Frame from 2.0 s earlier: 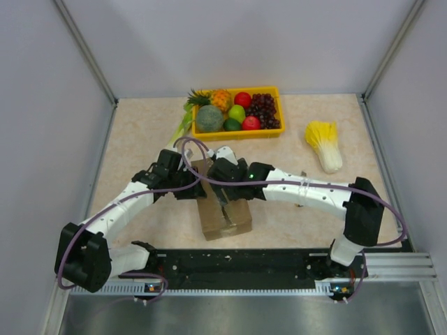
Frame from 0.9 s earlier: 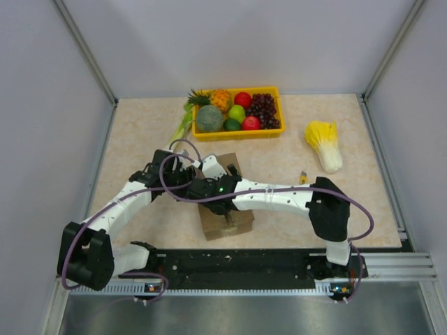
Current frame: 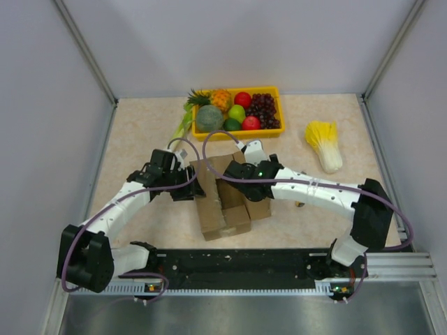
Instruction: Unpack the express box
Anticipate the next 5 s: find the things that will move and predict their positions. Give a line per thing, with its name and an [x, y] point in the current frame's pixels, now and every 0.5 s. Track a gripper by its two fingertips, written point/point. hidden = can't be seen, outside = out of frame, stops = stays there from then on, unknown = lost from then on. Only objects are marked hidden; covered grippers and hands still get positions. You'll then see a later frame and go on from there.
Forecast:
brown cardboard box: [225, 198] [223, 198] [223, 198] [223, 198] [219, 200] [217, 200] stops
robot's left gripper: [194, 198]/[205, 195] [191, 190]/[204, 189] [187, 184]/[201, 183] [186, 184]/[201, 182] [184, 184]/[200, 181] [187, 184]/[207, 183] [186, 176]/[208, 175] [193, 180]/[215, 181] [193, 178]/[215, 179] [189, 177]/[213, 177] [166, 178]/[190, 174]
robot's right gripper: [260, 180]/[279, 175] [252, 190]/[270, 185] [245, 174]/[258, 171] [233, 184]/[250, 178] [235, 193]/[242, 191] [237, 192]/[238, 192] stops

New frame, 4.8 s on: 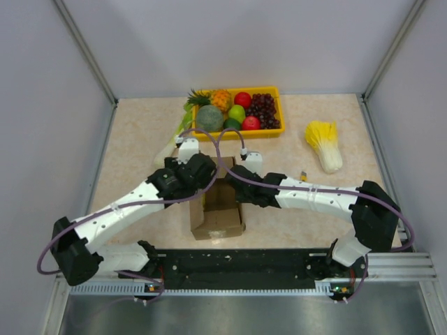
brown cardboard box: [217, 199] [212, 198] [212, 198] [212, 198] [216, 198] [220, 199] [222, 198] [223, 198] [225, 195] [229, 197] [230, 196]
yellow tube: [200, 200] [200, 200] [200, 200] [200, 200] [200, 200] [204, 199] [207, 198] [207, 198] [209, 195] [213, 200] [213, 200]
robot's left gripper: [177, 177]/[202, 176] [151, 190]/[173, 185] [173, 193]/[175, 192] [179, 190]/[193, 187] [191, 197]/[196, 196] [194, 197]/[194, 197] [193, 188]/[201, 188] [192, 194]/[201, 194] [197, 196]/[199, 196] stops
robot's right gripper: [239, 193]/[240, 193] [239, 193]/[241, 193] [240, 193]/[241, 193] [240, 193]/[241, 193] [238, 194]/[240, 194] [231, 185]/[242, 184] [222, 180]/[231, 177] [218, 187]/[224, 185] [220, 181]/[226, 180] [219, 155]/[227, 153] [224, 158]/[239, 149]

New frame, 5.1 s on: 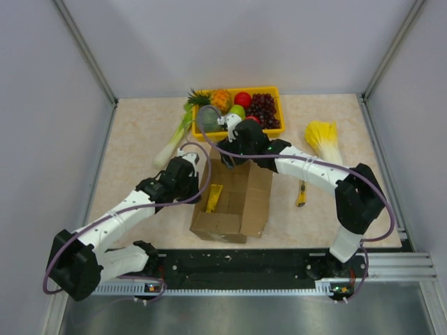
brown cardboard box: [230, 196] [229, 200] [219, 198] [219, 187] [217, 190] [215, 191] [212, 191] [210, 191] stops
yellow tube: [213, 200] [211, 201] [208, 192] [217, 176] [214, 180] [214, 180] hidden hidden hidden [207, 181] [206, 181]
robot's left gripper: [200, 198]/[200, 198] [198, 197]/[198, 197] [189, 184]/[199, 184] [175, 183]/[195, 181] [177, 183]/[202, 184] [177, 183]/[201, 185] [173, 182]/[194, 184] [169, 181]/[191, 181] [165, 178]/[189, 175] [147, 183]/[169, 169] [139, 186]/[160, 170]
robot's right gripper: [223, 161]/[236, 151] [230, 164]/[234, 160] [244, 169]/[244, 169] [256, 174]/[257, 174] [247, 178]/[258, 179] [247, 188]/[258, 189] [244, 190]/[254, 191] [243, 190]/[252, 191] [243, 189]/[249, 191] stops

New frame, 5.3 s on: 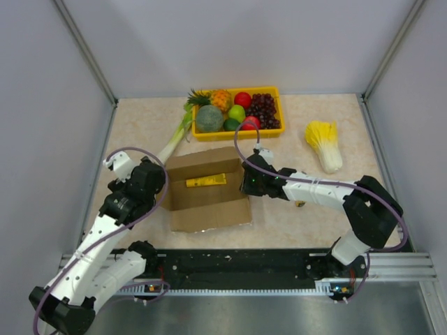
brown cardboard box: [207, 190] [207, 189] [207, 188] [206, 188] [206, 187] [208, 185] [214, 183] [219, 185] [221, 183] [221, 179] [220, 179]
yellow tube: [206, 181] [206, 179] [206, 179] [206, 179] [206, 178] [208, 177] [215, 175] [219, 177] stops
robot's left gripper: [133, 190]/[154, 174] [132, 197]/[150, 184] [133, 201]/[150, 190] [145, 198]/[159, 190] [156, 192]/[174, 181] [169, 192]/[171, 191] [178, 187]/[178, 187] [176, 189]/[185, 188] [174, 183]/[185, 182] [167, 183]/[177, 181] [162, 180]/[172, 178]
robot's right gripper: [241, 188]/[247, 189] [241, 188]/[247, 189] [241, 188]/[246, 189] [241, 188]/[246, 189] [240, 188]/[246, 189] [240, 189]/[250, 189] [235, 174]/[249, 167] [220, 188]/[230, 177] [212, 181]/[220, 168] [210, 181]/[218, 167] [209, 181]/[216, 169]

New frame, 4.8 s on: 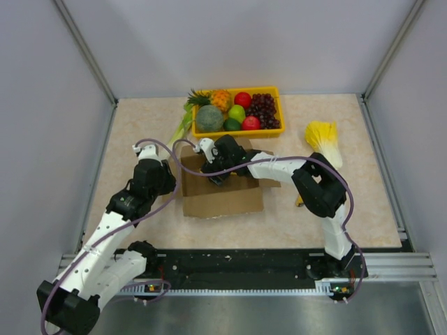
yellow tube: [219, 172] [219, 177] [219, 177] [221, 178] [223, 179] [218, 164] [240, 140] [276, 159] [281, 170] stops
robot's left gripper: [164, 181]/[174, 178] [156, 182]/[164, 179] [153, 183]/[161, 179] [152, 184]/[160, 180] [152, 184]/[160, 180] [153, 184]/[161, 180] [158, 182]/[166, 179] [159, 182]/[168, 179] [159, 183]/[168, 179] [152, 177]/[175, 168] [149, 172]/[173, 165]
robot's right gripper: [210, 181]/[217, 168] [209, 184]/[216, 173] [208, 181]/[214, 168] [210, 186]/[214, 174] [212, 179]/[213, 176] [207, 162]/[209, 159] [233, 125]/[236, 123] [275, 150]/[279, 150] [276, 160]/[286, 160] [285, 145]/[307, 149] [334, 144]/[363, 151]

